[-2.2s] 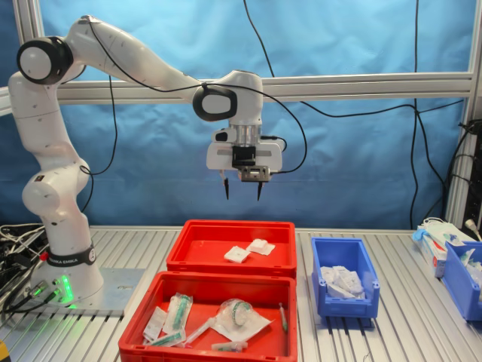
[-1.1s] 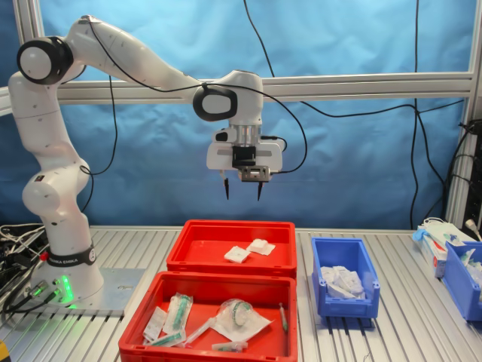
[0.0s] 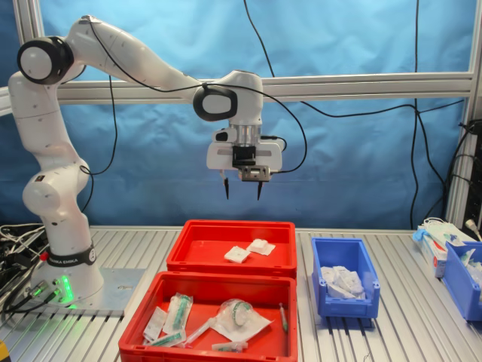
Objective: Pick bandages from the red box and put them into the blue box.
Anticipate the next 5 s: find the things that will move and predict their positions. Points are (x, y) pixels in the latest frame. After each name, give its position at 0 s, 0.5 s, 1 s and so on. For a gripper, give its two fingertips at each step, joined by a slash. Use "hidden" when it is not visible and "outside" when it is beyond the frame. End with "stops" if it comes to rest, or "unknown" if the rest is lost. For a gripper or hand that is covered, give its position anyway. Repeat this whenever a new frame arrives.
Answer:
gripper: (230, 194)/(258, 195) (228, 197)/(255, 198) (235, 206)/(261, 204) (235, 226)/(259, 224) (234, 232)/(257, 230) (232, 237)/(256, 235) (230, 243)/(253, 242) (230, 247)/(254, 247) (231, 254)/(254, 254) stops

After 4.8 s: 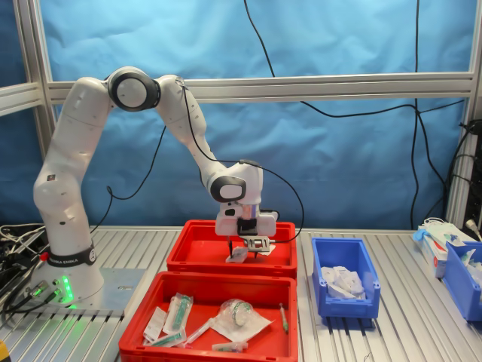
white bandage packet: (238, 254) (241, 254) (243, 252) (251, 250) (262, 239) (273, 222) (297, 204) (319, 200) (338, 210) (345, 220) (348, 219)
gripper: (232, 253)/(256, 254) (236, 253)/(252, 254) (242, 254)/(247, 254) (250, 250)/(253, 250) (260, 238)/(264, 237) (271, 222)/(275, 222) (295, 202)/(299, 202) (319, 195)/(324, 195) (334, 208)/(338, 208) (341, 219)/(346, 219) (343, 219)/(348, 218)

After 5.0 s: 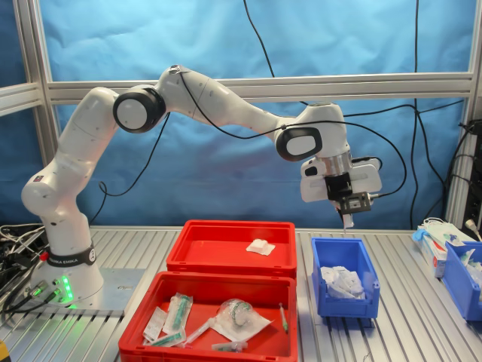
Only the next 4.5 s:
white bandage packet: (348, 219) (349, 219) (349, 255) (348, 264) stops
gripper: (343, 219)/(348, 218) (344, 218)/(348, 218) (341, 218)/(352, 217) (339, 219)/(354, 216) (331, 218)/(361, 213) (316, 203)/(345, 198) (290, 193)/(318, 187) (260, 196)/(289, 193) (249, 202)/(278, 203) (247, 203)/(277, 204)

